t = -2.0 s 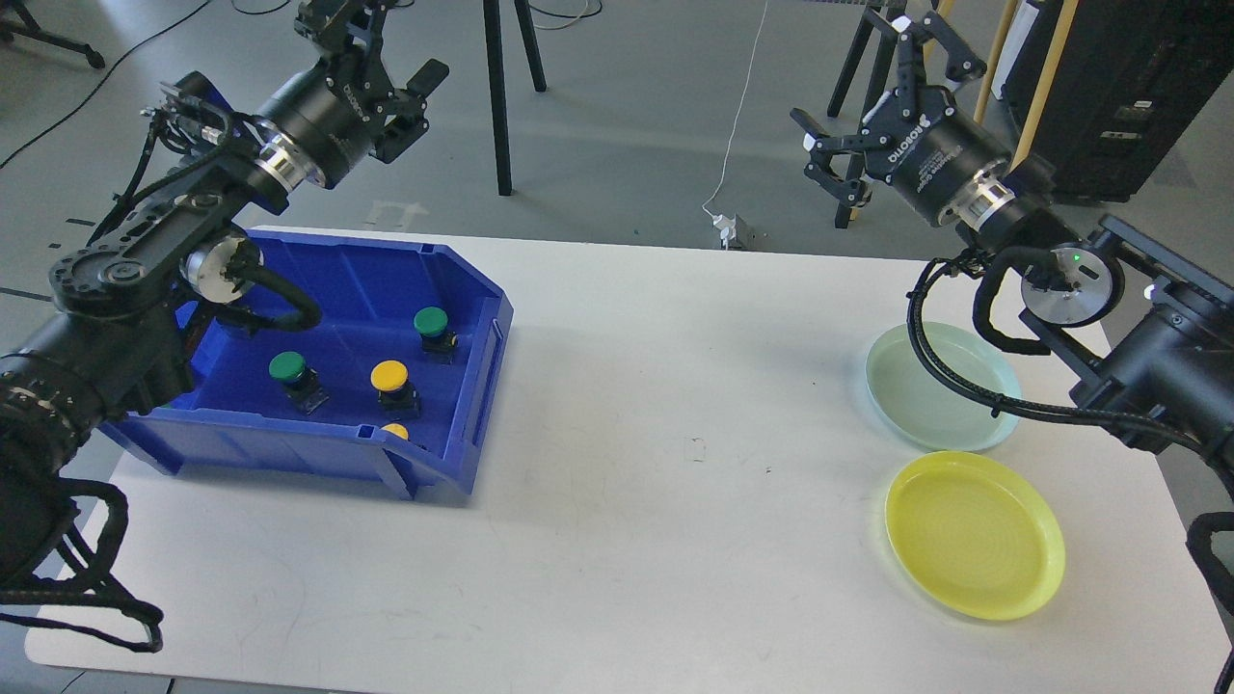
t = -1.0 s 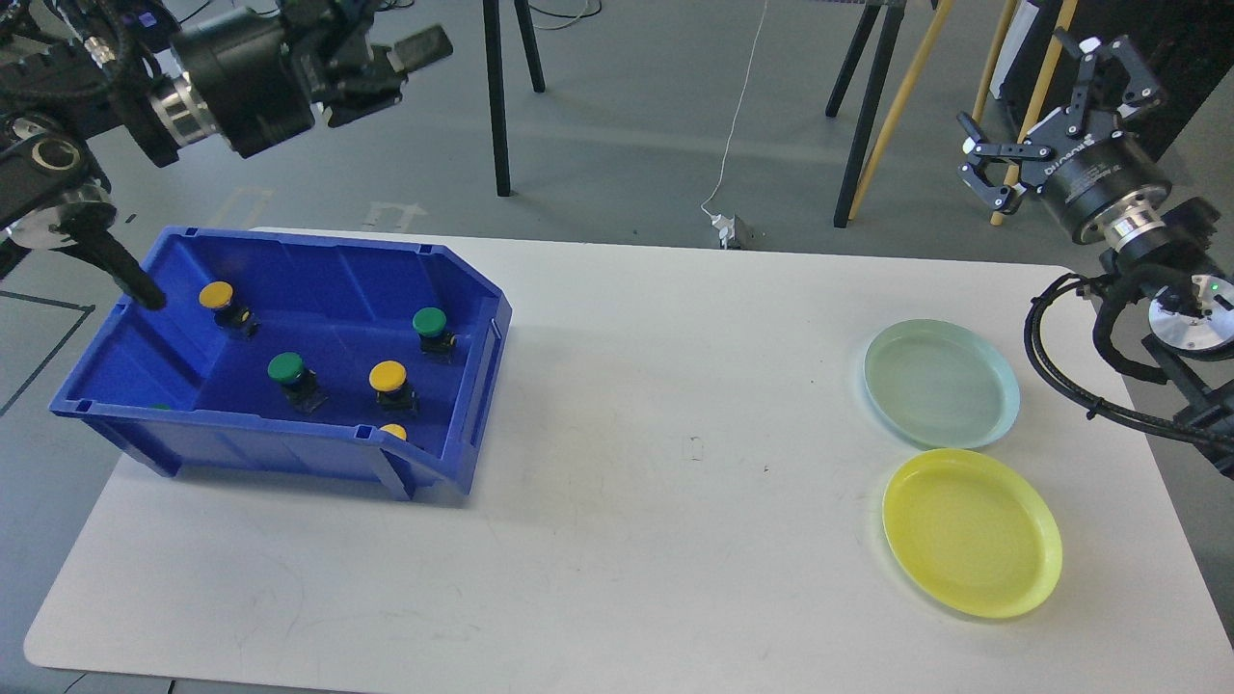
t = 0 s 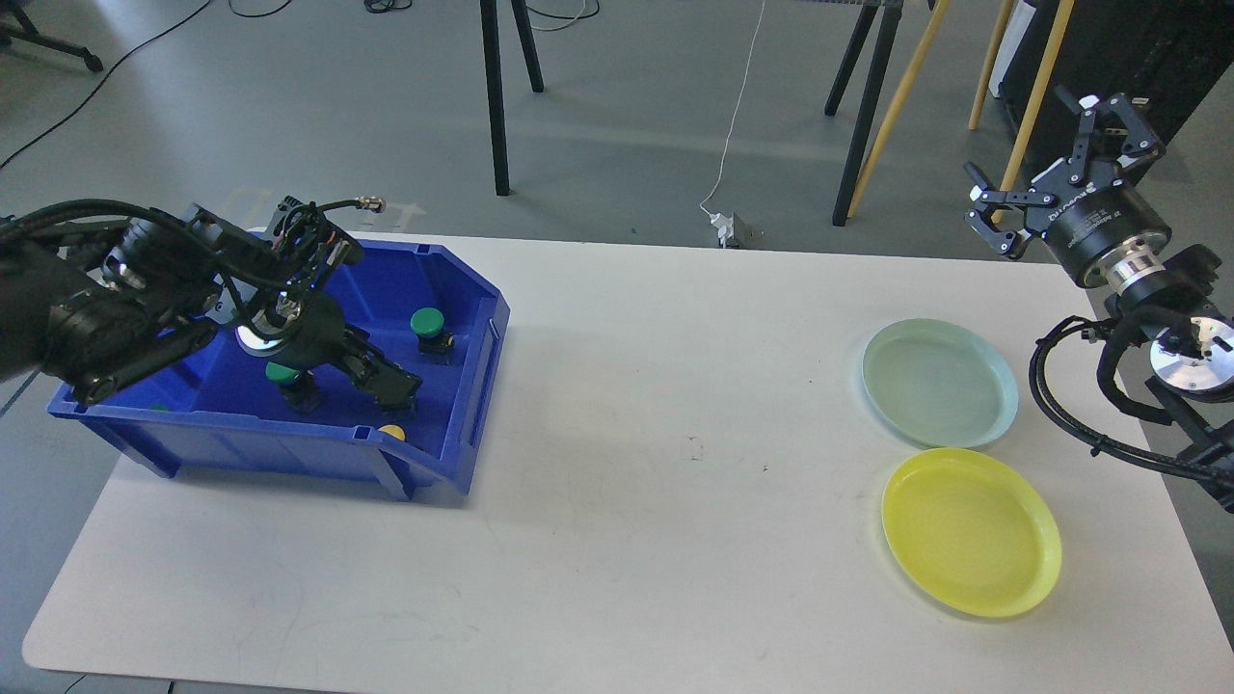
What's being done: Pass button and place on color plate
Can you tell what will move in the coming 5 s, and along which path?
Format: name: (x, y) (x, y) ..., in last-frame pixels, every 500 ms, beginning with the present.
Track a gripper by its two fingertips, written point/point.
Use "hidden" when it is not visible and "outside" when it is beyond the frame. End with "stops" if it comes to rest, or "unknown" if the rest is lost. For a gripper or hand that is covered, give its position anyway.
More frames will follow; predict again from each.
yellow push button: (393, 389) (393, 389) (396, 389) (378, 343) (589, 135) (756, 181) (792, 200) (787, 200) (781, 200) (813, 215) (893, 332)
robot's left gripper: (402, 380)/(351, 340) (412, 396)/(362, 358) (401, 394)/(374, 374) (367, 349)/(364, 348) (513, 112)/(510, 113) (745, 190)/(743, 193) (759, 199)/(757, 203) (754, 199)/(752, 203) (747, 197)/(745, 201) (760, 170)/(734, 221) (735, 146)/(718, 206)
robot's right gripper: (1058, 90)/(974, 160) (1058, 100)/(974, 169) (1056, 113)/(974, 180) (1064, 107)/(980, 175) (1072, 100)/(995, 184) (943, 110)/(885, 207) (864, 147)/(815, 244) (801, 146)/(770, 235) (775, 185)/(773, 192) (780, 189)/(780, 190) (919, 375)/(919, 375)

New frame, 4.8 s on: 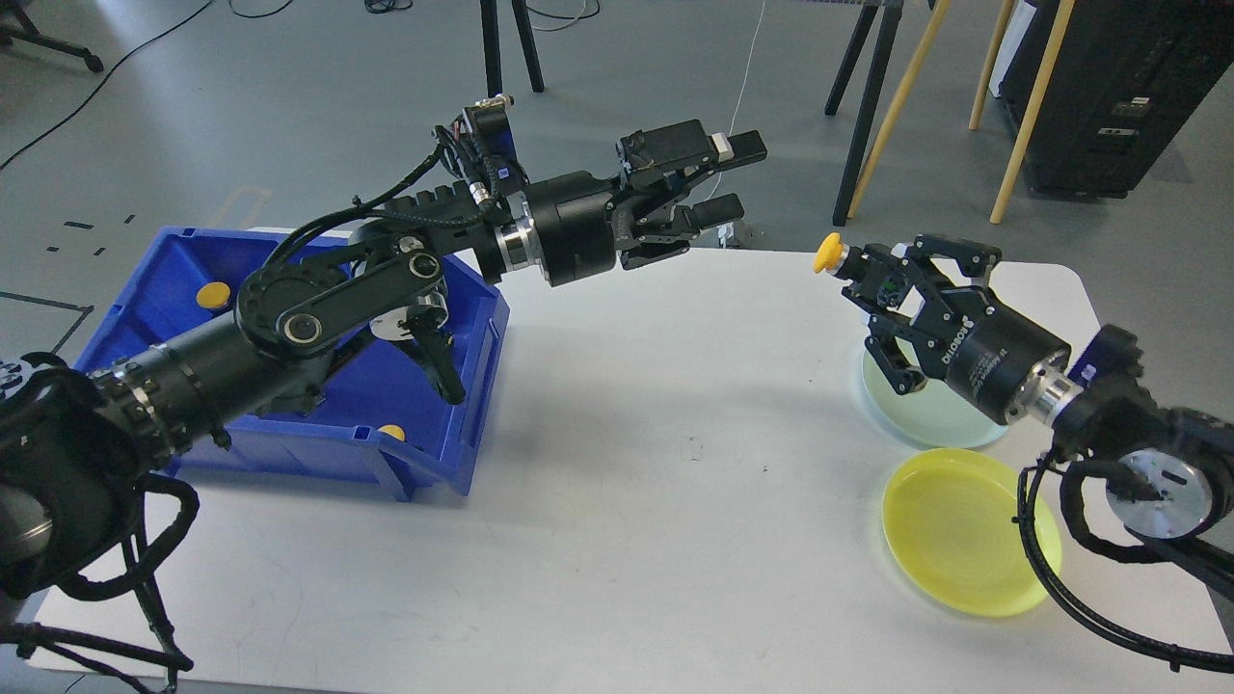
yellow push button: (862, 268) (944, 438) (981, 516) (985, 528) stops
green push button: (295, 382) (295, 382) (295, 382) (295, 382) (295, 382) (298, 383) (317, 369) (539, 191) (734, 125) (782, 155) (779, 153)
robot's left gripper: (752, 163)/(731, 219) (615, 66)/(591, 125) (336, 271)/(278, 231) (306, 348)/(251, 305) (305, 376)/(248, 340) (300, 384)/(260, 360) (284, 377)/(281, 375) (442, 156)/(439, 156) (730, 153)/(728, 156) (740, 165)/(738, 168) (734, 163)/(732, 166)
robot's right gripper: (855, 263)/(855, 263) (972, 483)/(958, 496) (1005, 473)/(939, 526) (1196, 111)/(1071, 173) (1199, 83)/(1073, 152) (1193, 92)/(1069, 160) (1189, 112)/(1068, 179) (1182, 106)/(1064, 183) (1046, 138)/(977, 232) (839, 121)/(799, 217) (794, 106)/(767, 171)

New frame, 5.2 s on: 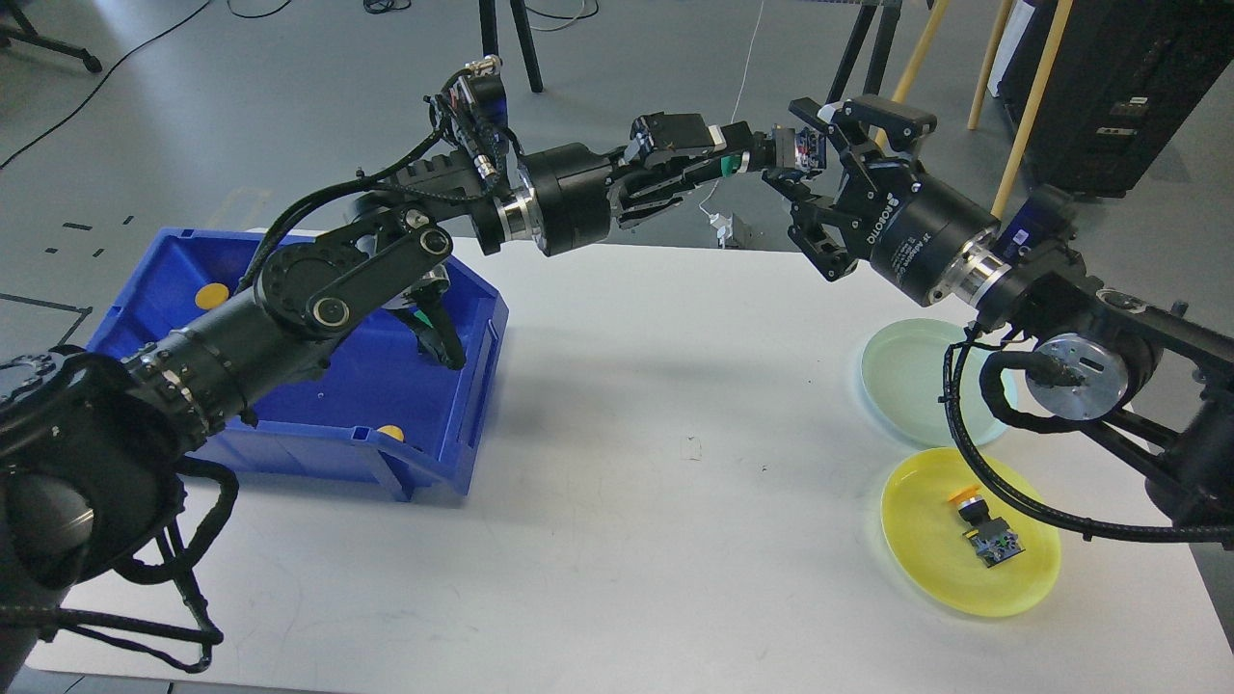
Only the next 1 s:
green push button: (775, 150) (775, 150) (884, 196)
robot's left gripper: (733, 161)/(731, 164) (738, 135)/(709, 187) (734, 118)/(709, 177)
robot's right gripper: (779, 131)/(776, 139) (788, 136)/(788, 136) (885, 175)/(885, 175)

